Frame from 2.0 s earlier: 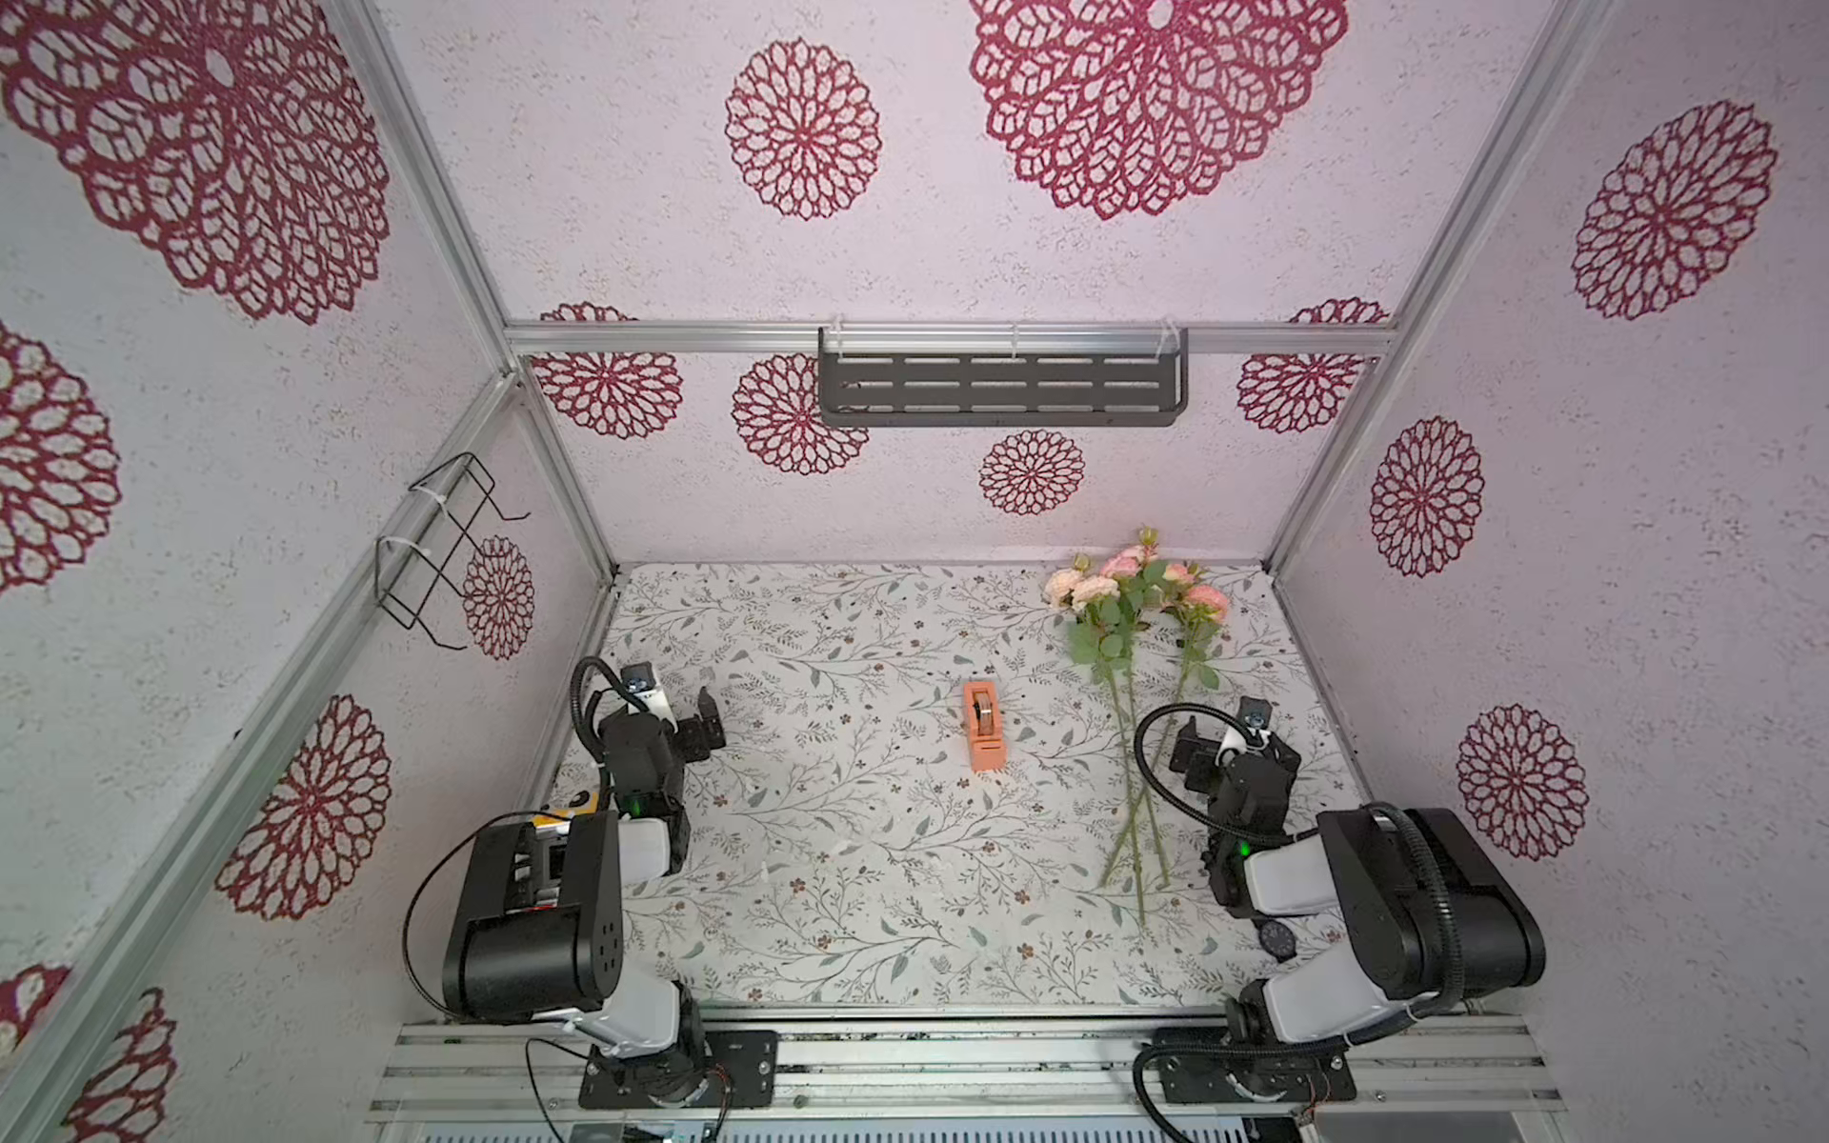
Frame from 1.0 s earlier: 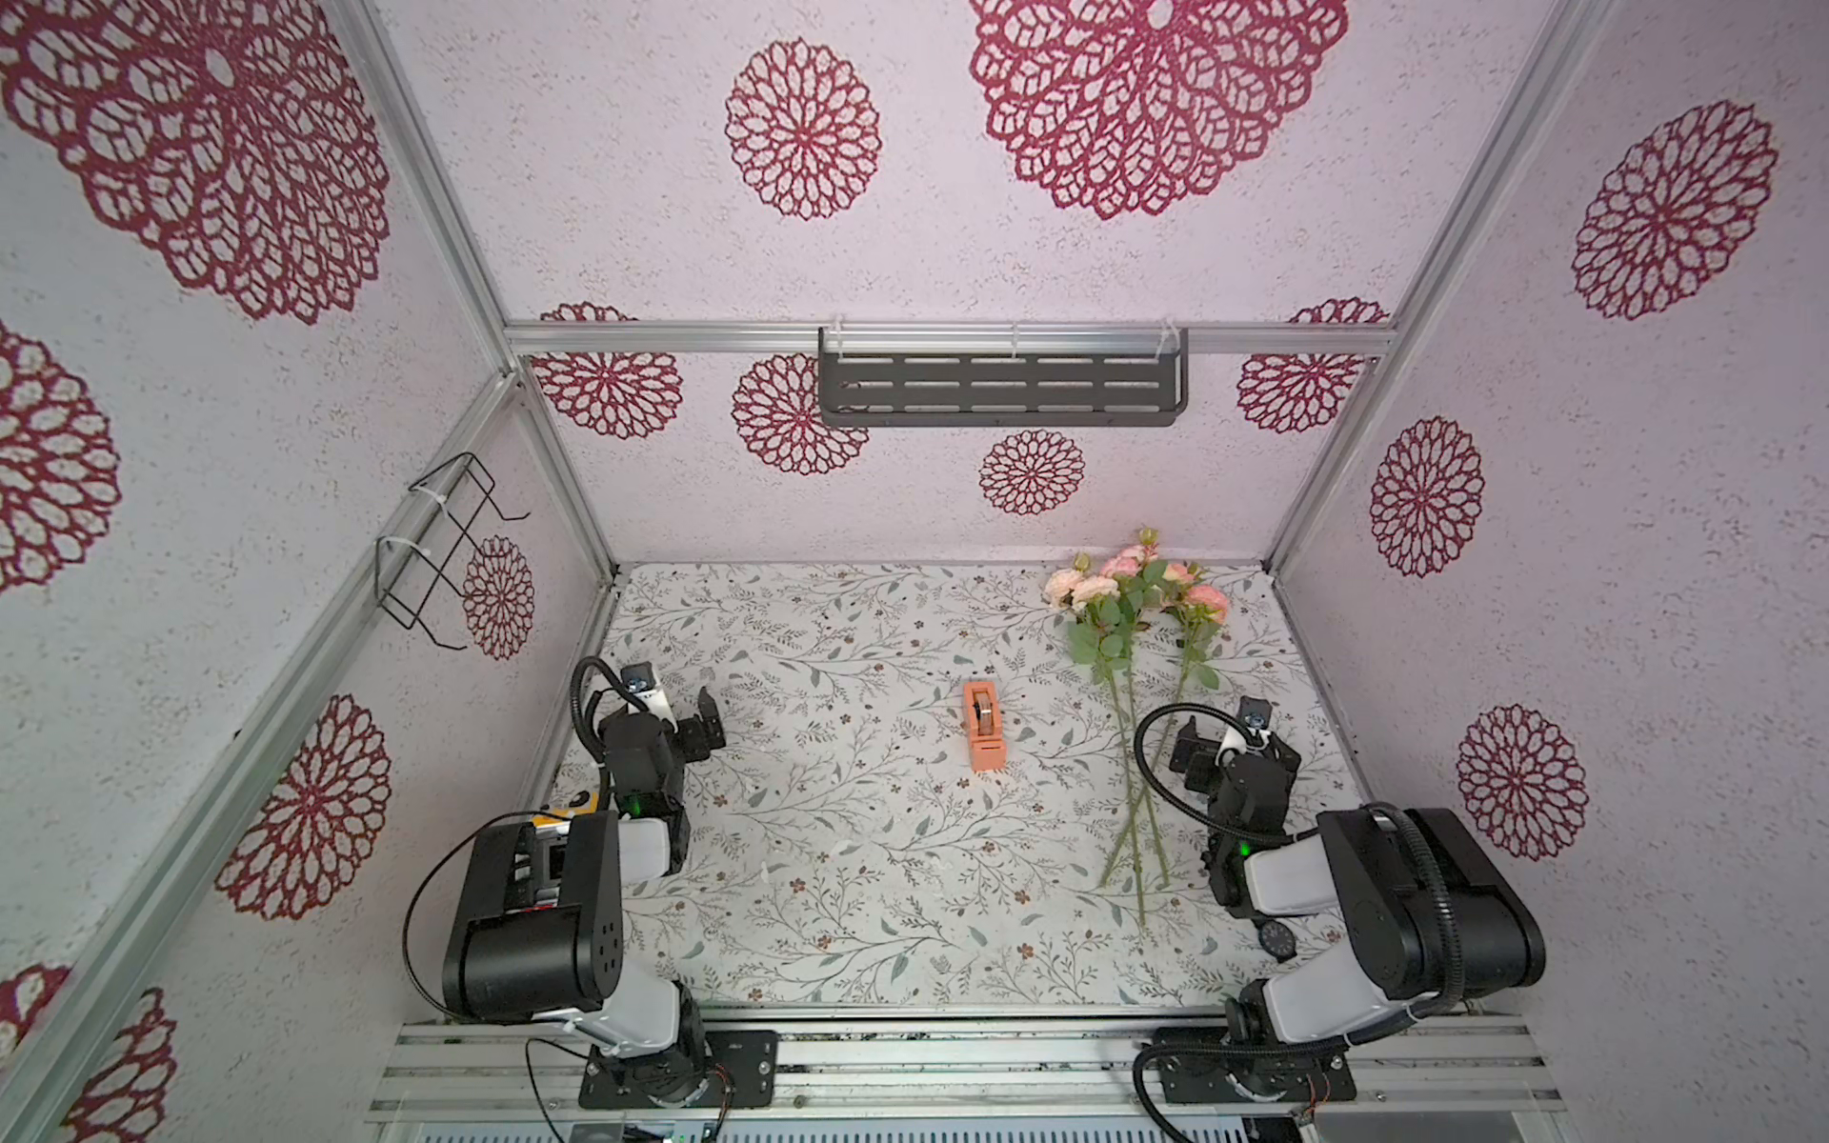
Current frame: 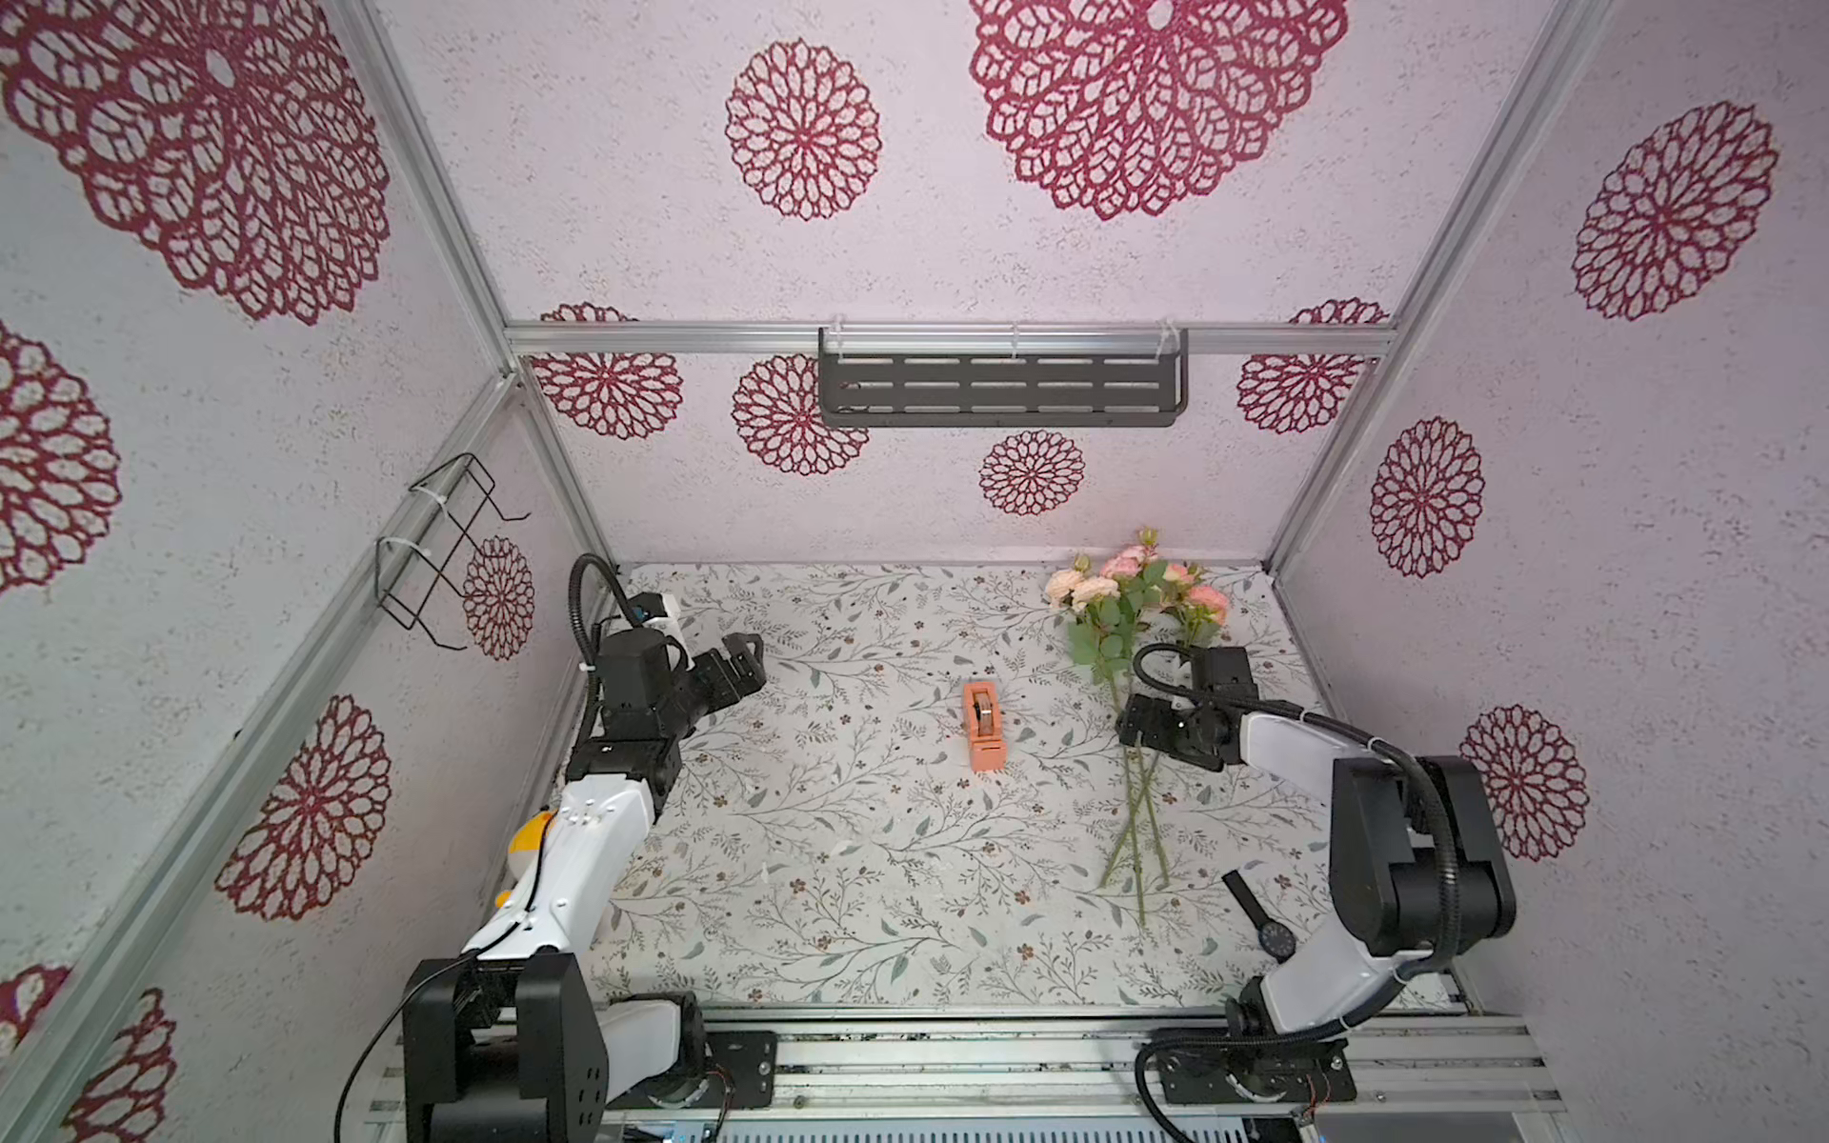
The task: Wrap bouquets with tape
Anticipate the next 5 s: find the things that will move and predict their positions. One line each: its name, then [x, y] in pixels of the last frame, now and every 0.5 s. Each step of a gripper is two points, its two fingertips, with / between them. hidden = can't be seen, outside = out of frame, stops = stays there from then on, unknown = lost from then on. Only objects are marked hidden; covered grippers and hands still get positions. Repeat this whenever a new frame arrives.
pink rose bouquet: [1135, 674] [1136, 672] [1129, 669] [1116, 669] [1015, 692] [878, 734] [852, 843] [852, 849] [854, 845] stops
robot's left gripper: [693, 666]/[754, 640] [704, 689]/[765, 666] [704, 687]/[765, 665] [702, 691]/[764, 669] [696, 689]/[756, 663] [539, 703]/[604, 644] [546, 772]/[602, 705] [606, 738]/[665, 686] [728, 635]/[796, 654] [837, 674]/[867, 750] [876, 711]/[888, 794]
robot's right gripper: [1119, 723]/[1177, 742] [1106, 706]/[1154, 709] [1131, 719]/[1140, 720] [1124, 702]/[1127, 703] [1111, 665]/[1114, 664] [967, 749]/[968, 746] [946, 834]/[944, 824] [966, 846]/[960, 771] [1009, 845]/[1008, 795] [1014, 812]/[1014, 808] [1013, 807]/[1013, 804]

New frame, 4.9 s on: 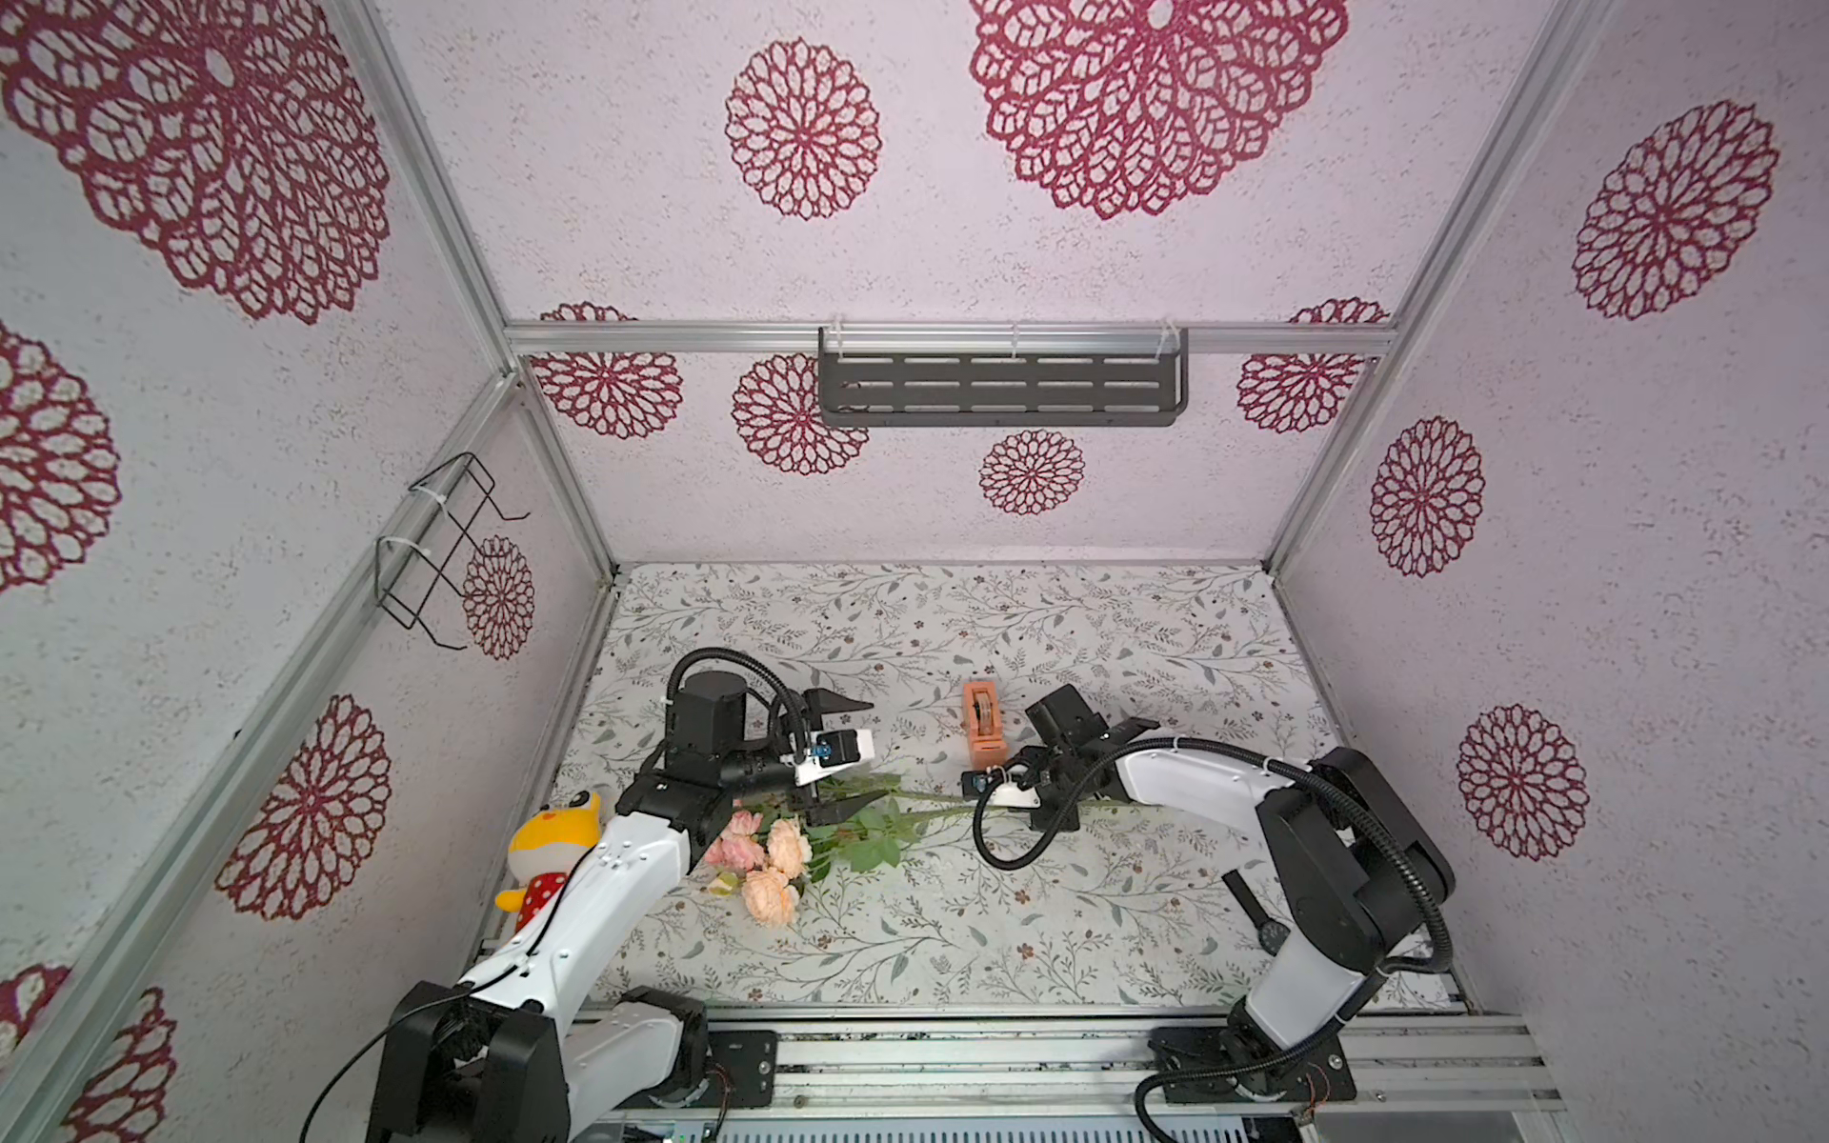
robot's left gripper: [870, 707]/[884, 790] [888, 720]/[898, 802] [936, 751]/[929, 828] [939, 784]/[927, 847] [941, 780]/[927, 842] [932, 765]/[922, 823] [934, 773]/[925, 831] [929, 786]/[925, 832] [924, 794]/[922, 816] [934, 755]/[927, 824] [853, 623]/[915, 666]
robot's right gripper: [1014, 807]/[1013, 805] [1010, 813]/[1006, 772] [1056, 848]/[1066, 784] [1047, 811]/[1048, 777] [1046, 791]/[1046, 786] [1048, 797]/[1048, 794] [1045, 786]/[1045, 784] [1044, 787]/[1044, 785] [1052, 794]/[1054, 773] [1063, 739]/[1098, 703] [993, 698]/[1013, 697]

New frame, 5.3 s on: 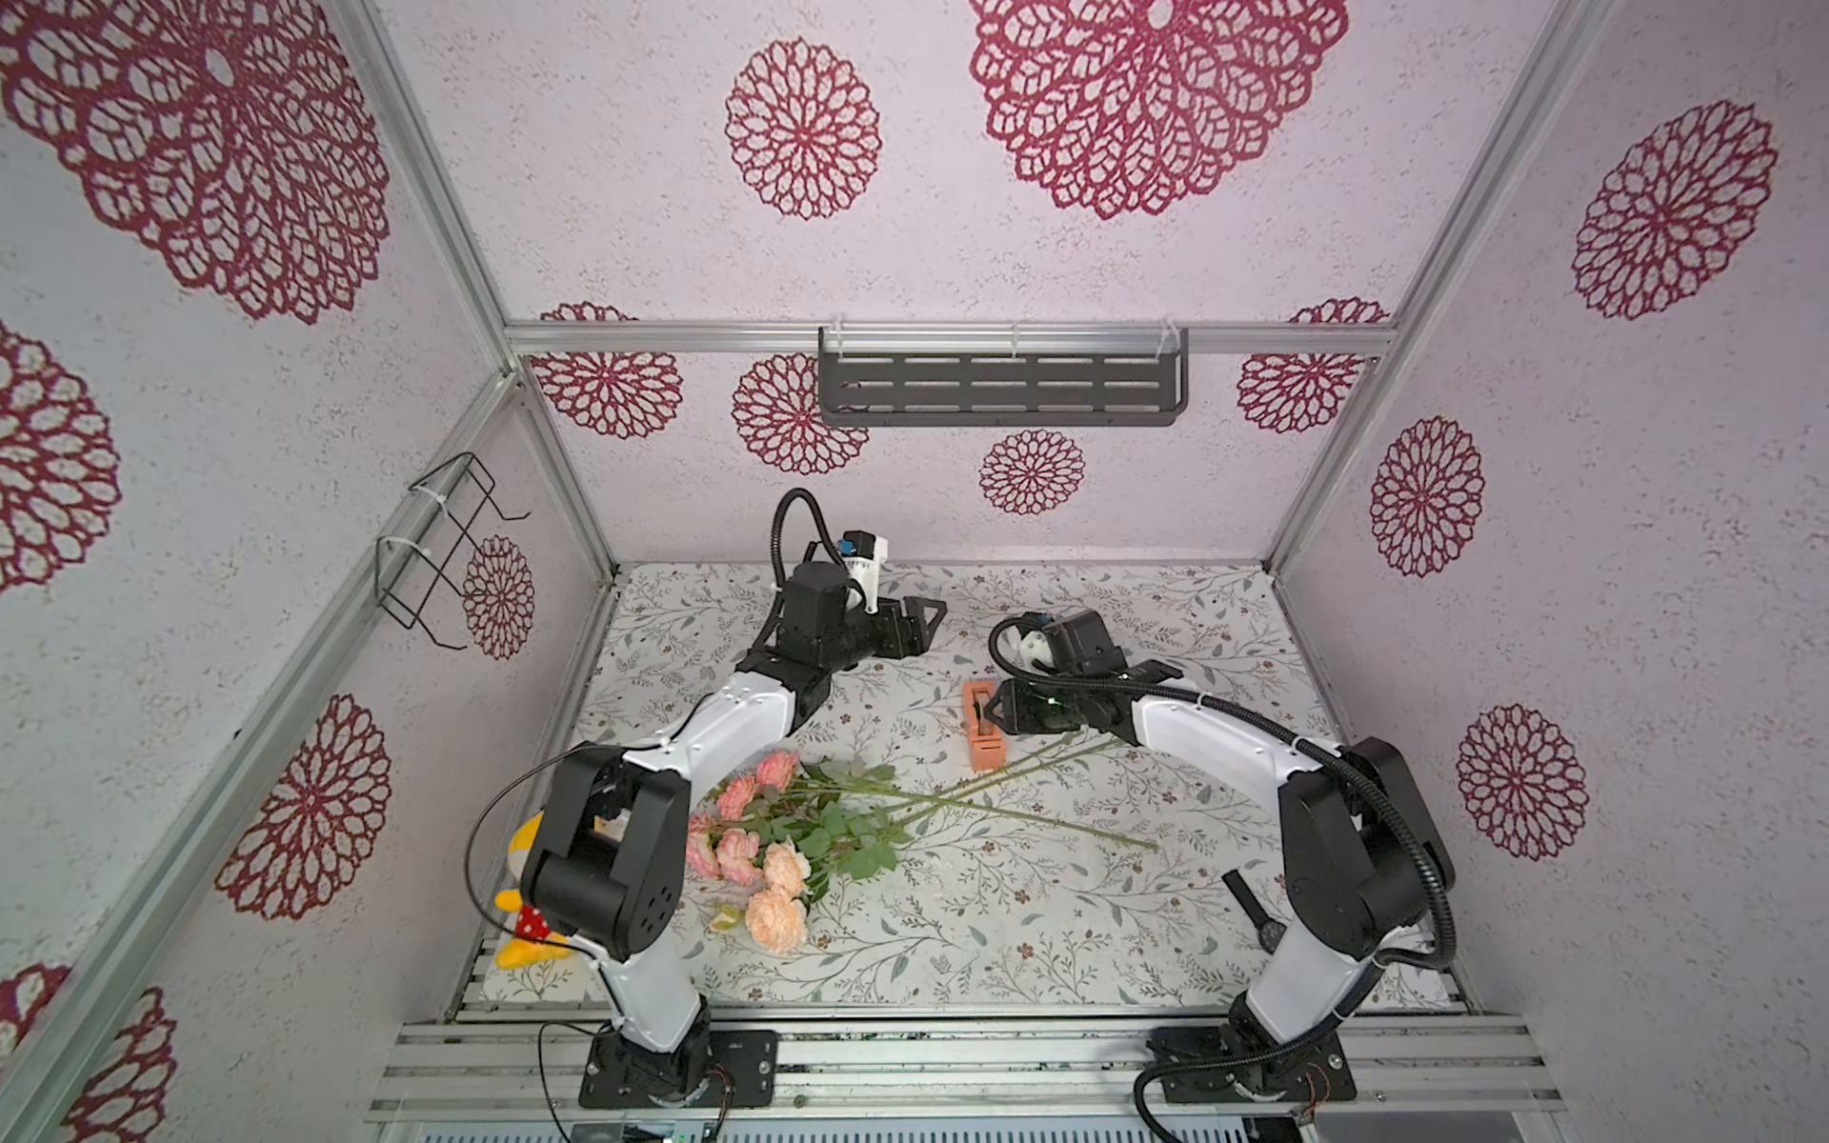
robot's left gripper: [899, 605]/[943, 606] [938, 656]/[970, 646] [951, 669]/[980, 660] [954, 684]/[981, 676] [956, 681]/[982, 673] [957, 684]/[982, 676] [940, 680]/[972, 671] [853, 654]/[904, 704] [929, 781]/[938, 842] [910, 787]/[912, 835] [906, 794]/[907, 817]
robot's right gripper: [987, 711]/[1008, 711] [985, 723]/[1002, 724] [984, 729]/[997, 729] [983, 728]/[990, 729] [985, 728]/[986, 728] [993, 719]/[994, 719] [996, 750]/[997, 750] [1000, 798]/[1001, 798] [1007, 838]/[1008, 838] stops

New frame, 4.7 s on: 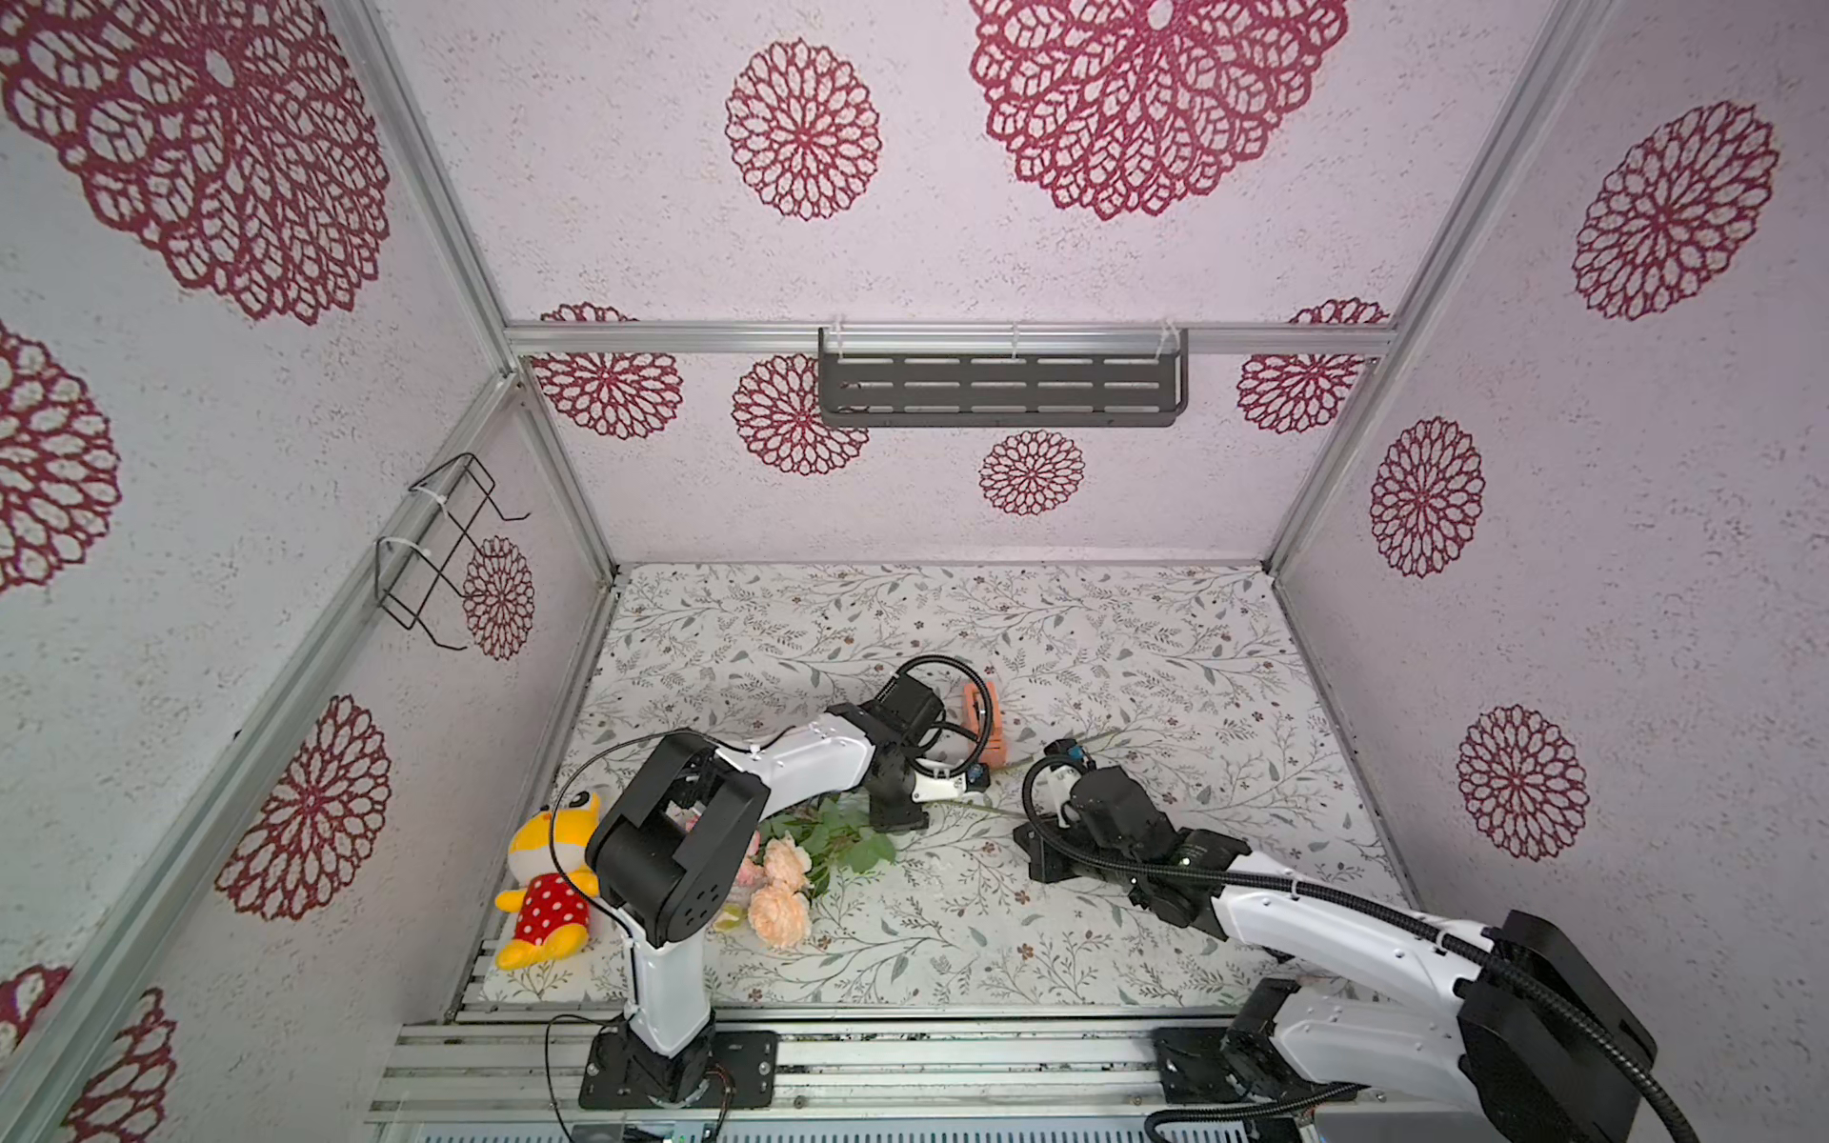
robot's left gripper: [909, 786]/[911, 825] [904, 802]/[905, 808] [910, 799]/[910, 803] [907, 799]/[908, 803] [906, 798]/[906, 802] [906, 798]/[906, 802] [907, 796]/[908, 800] [899, 785]/[902, 796] [892, 770]/[898, 790] [885, 768]/[891, 793] [879, 713]/[893, 779]
robot's right gripper: [1015, 835]/[1016, 835] [1018, 845]/[1019, 845] [1003, 861]/[1004, 861] [989, 844]/[1019, 832] [1054, 802]/[1086, 762] [1031, 788]/[1033, 744] [1033, 792]/[1029, 756] [1030, 787]/[1030, 783] [1041, 797]/[1038, 764] [1040, 781]/[1037, 752] [1048, 780]/[1047, 777]

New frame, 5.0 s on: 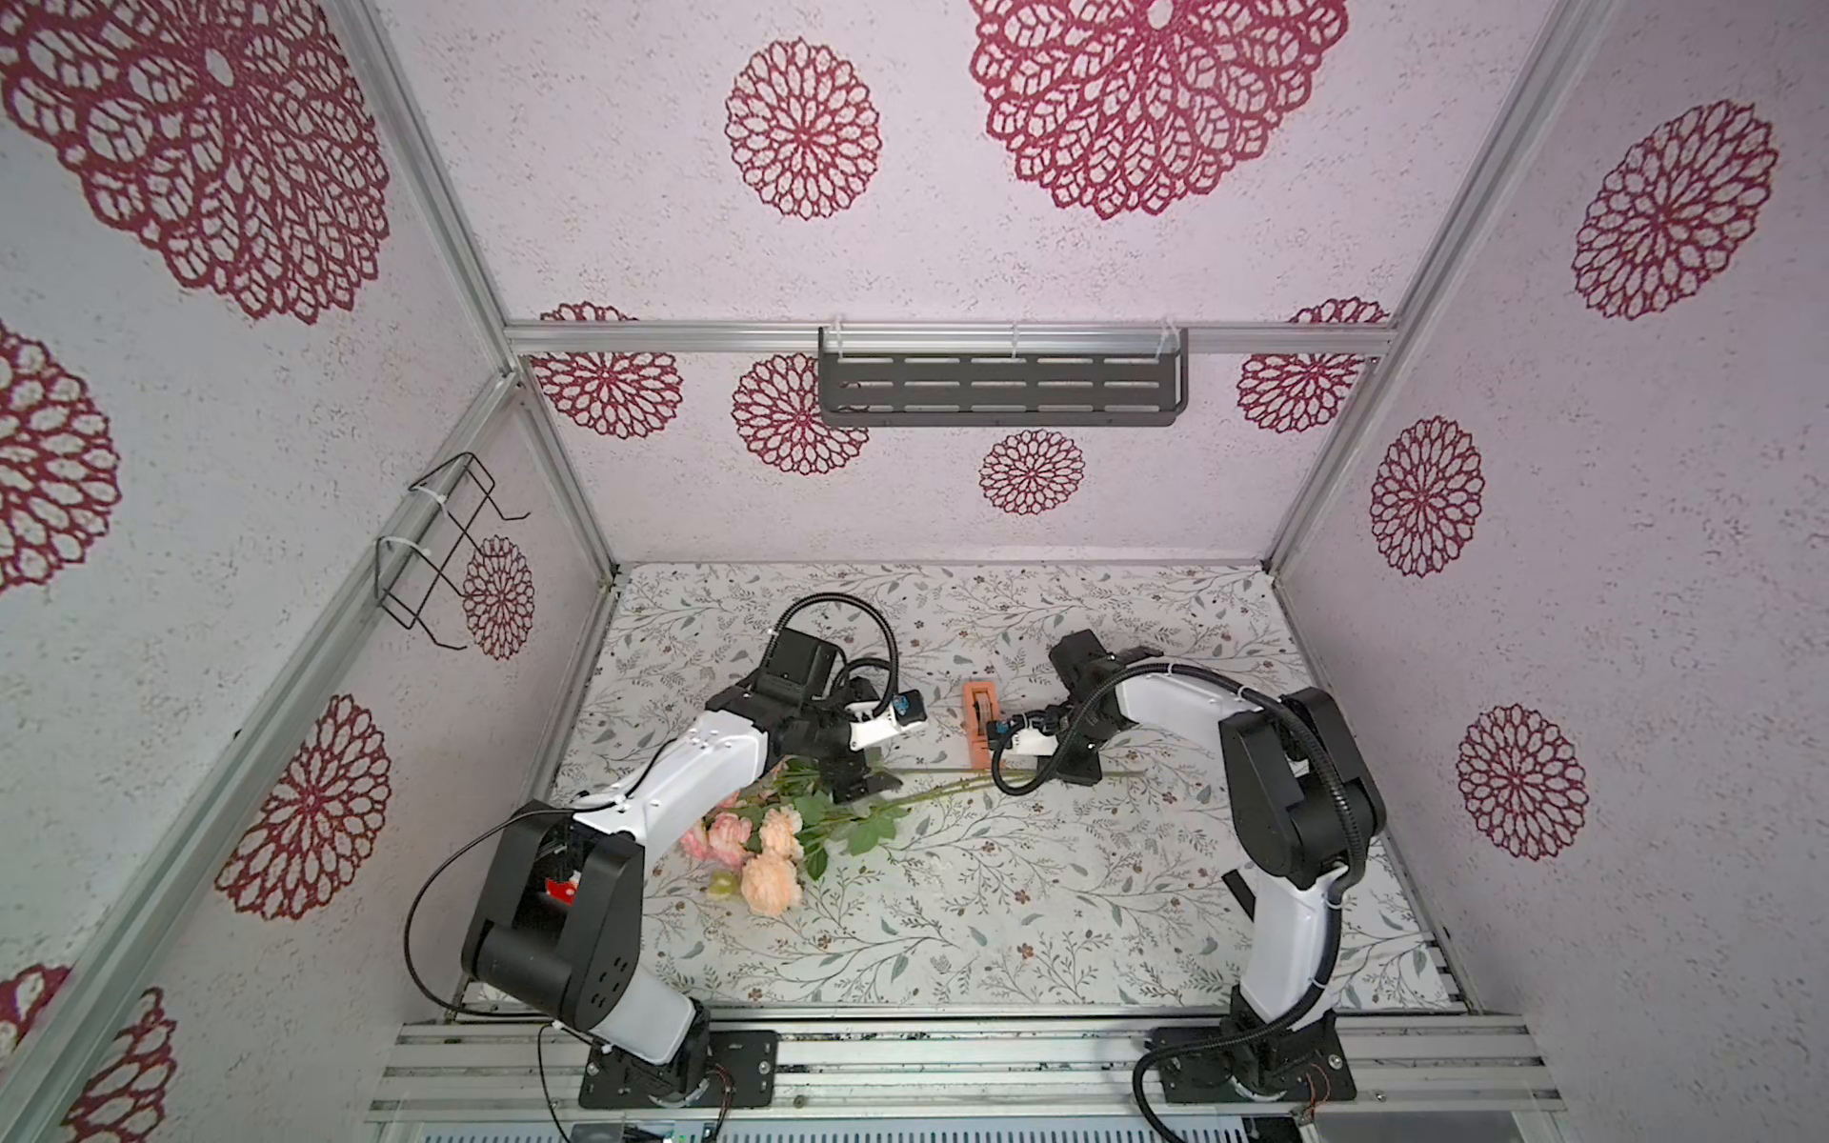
robot's left gripper: [886, 716]/[898, 785] [924, 741]/[929, 808] [923, 768]/[921, 821] [919, 786]/[918, 808] [918, 794]/[917, 798] [914, 800]/[913, 804] [921, 787]/[921, 792] [916, 754]/[920, 790] [938, 731]/[942, 793] [936, 765]/[939, 811] [938, 782]/[938, 786]
robot's right gripper: [1049, 780]/[1049, 778] [1049, 782]/[1049, 779] [1046, 790]/[1046, 787] [1046, 788]/[1046, 785] [1041, 808]/[1040, 779] [1029, 814]/[1026, 786] [1025, 798]/[1024, 793] [1032, 799]/[1032, 794] [1030, 777]/[1029, 772] stops

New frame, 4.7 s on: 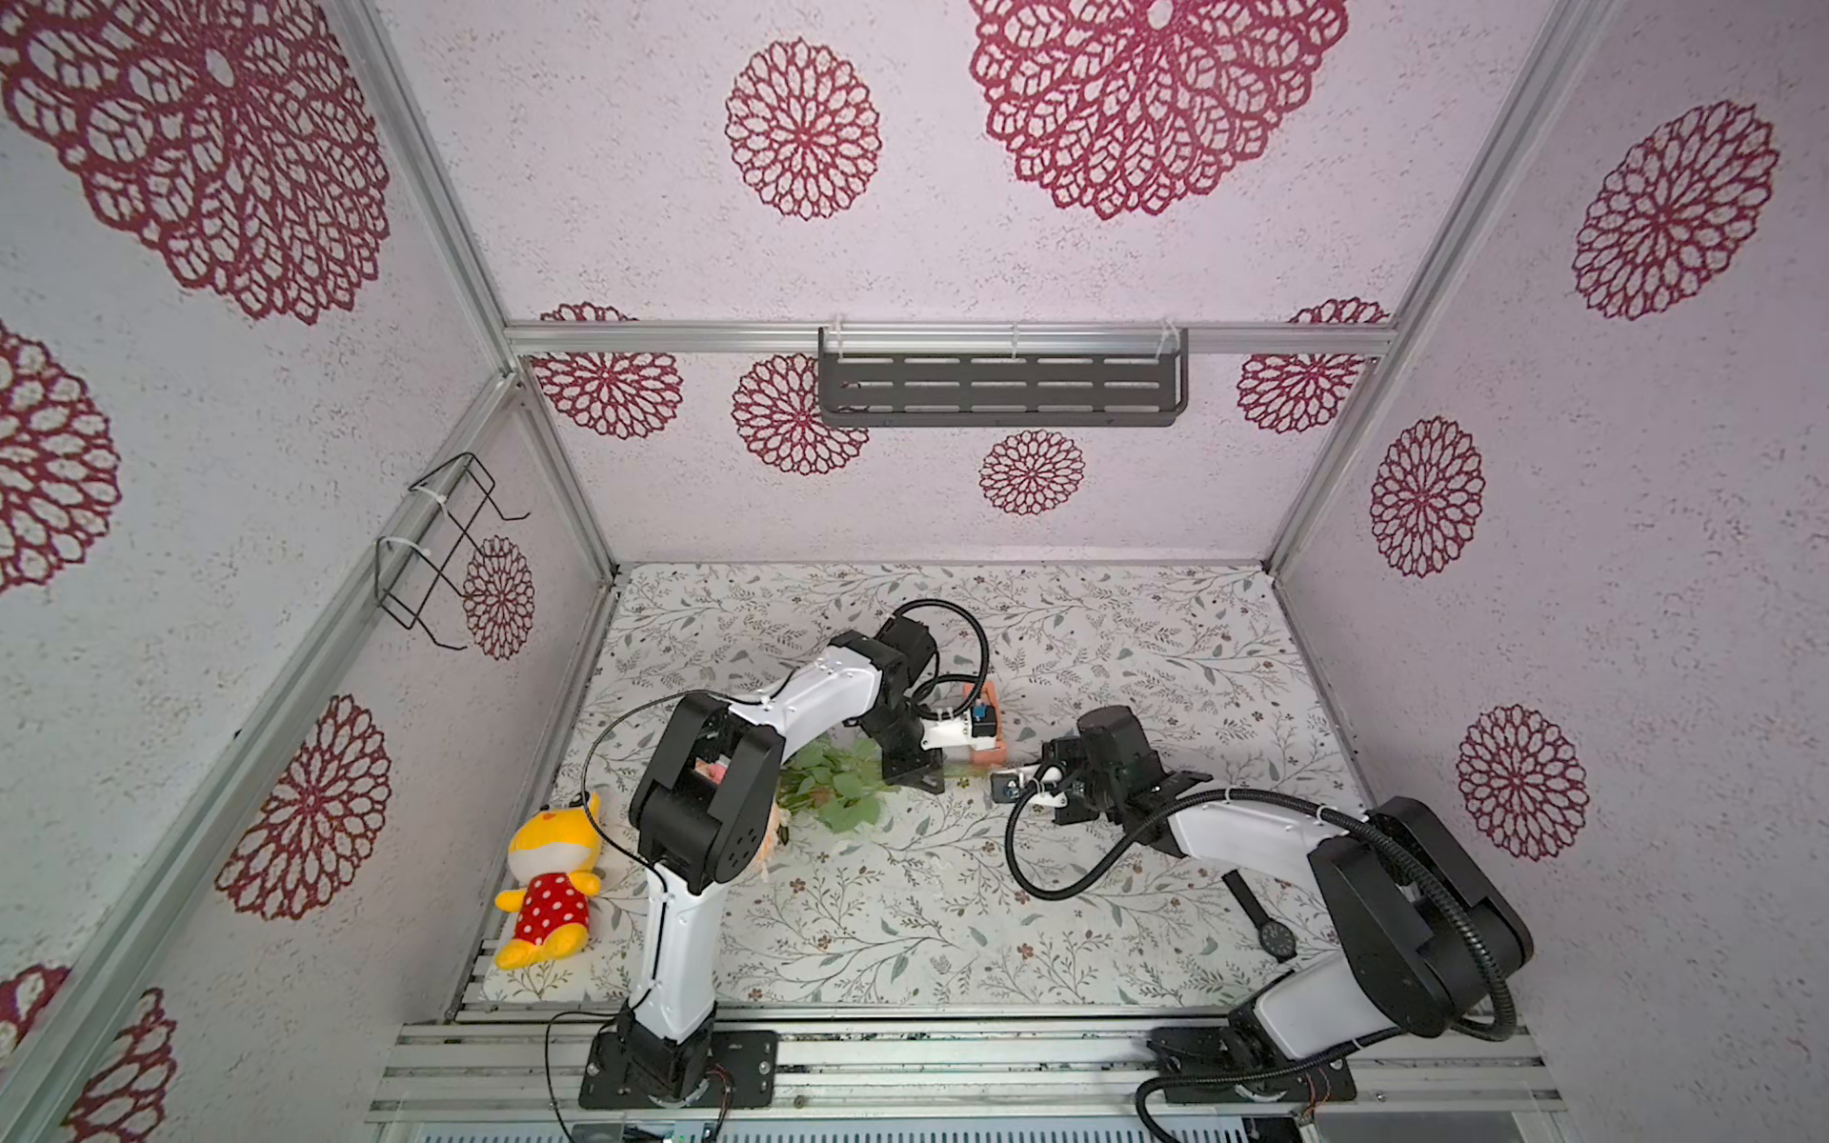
pink rose bouquet: [855, 783] [855, 782] [855, 781] [855, 780] [855, 780] [855, 780] [855, 780] [855, 780] [852, 793] [852, 840] [849, 870]
robot's left gripper: [937, 780]/[938, 790] [935, 784]/[935, 787] [932, 782]/[933, 785] [938, 783]/[939, 786] [939, 783]/[939, 786] [941, 781]/[941, 784] [941, 780]/[941, 783] [940, 781]/[941, 784] [938, 791]/[939, 794] [908, 881]/[908, 884] [897, 892]/[897, 895]
robot's right gripper: [1028, 771]/[1028, 767] [1026, 783]/[1027, 760] [1035, 808]/[1053, 741] [1039, 744]/[1086, 738] [1052, 718]/[1075, 728] [1007, 757]/[1024, 782] [1018, 747]/[1025, 776] [1019, 723]/[1033, 751] [1023, 774]/[1058, 782] [1076, 708]/[1112, 724] [976, 795]/[1013, 800]

